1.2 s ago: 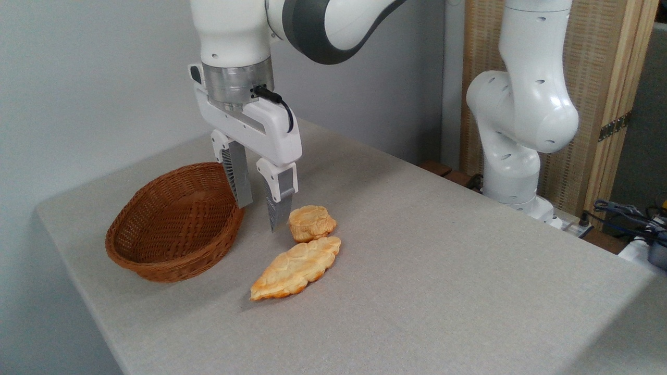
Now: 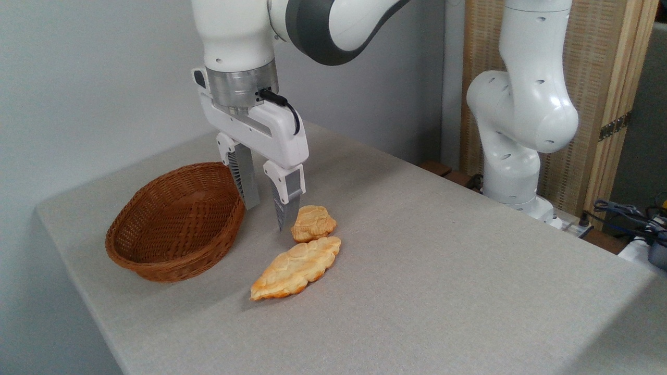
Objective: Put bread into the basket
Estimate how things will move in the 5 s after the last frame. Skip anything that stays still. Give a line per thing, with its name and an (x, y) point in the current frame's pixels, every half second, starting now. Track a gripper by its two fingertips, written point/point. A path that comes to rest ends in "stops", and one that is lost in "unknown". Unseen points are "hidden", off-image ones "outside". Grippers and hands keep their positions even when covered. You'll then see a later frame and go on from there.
small round bread roll: (312, 224) (312, 224) (312, 224) (309, 222) (306, 220) (245, 194) (186, 196) (185, 210) (193, 227) stops
white two-finger robot gripper: (251, 207)/(285, 229) (256, 204)/(285, 227) (291, 213)/(315, 232) (291, 213)/(312, 230) (291, 213)/(308, 228) (232, 183)/(249, 197) (169, 186)/(197, 203) (163, 196)/(195, 215) (165, 197)/(205, 219) (206, 206)/(246, 226) (255, 216)/(286, 241)

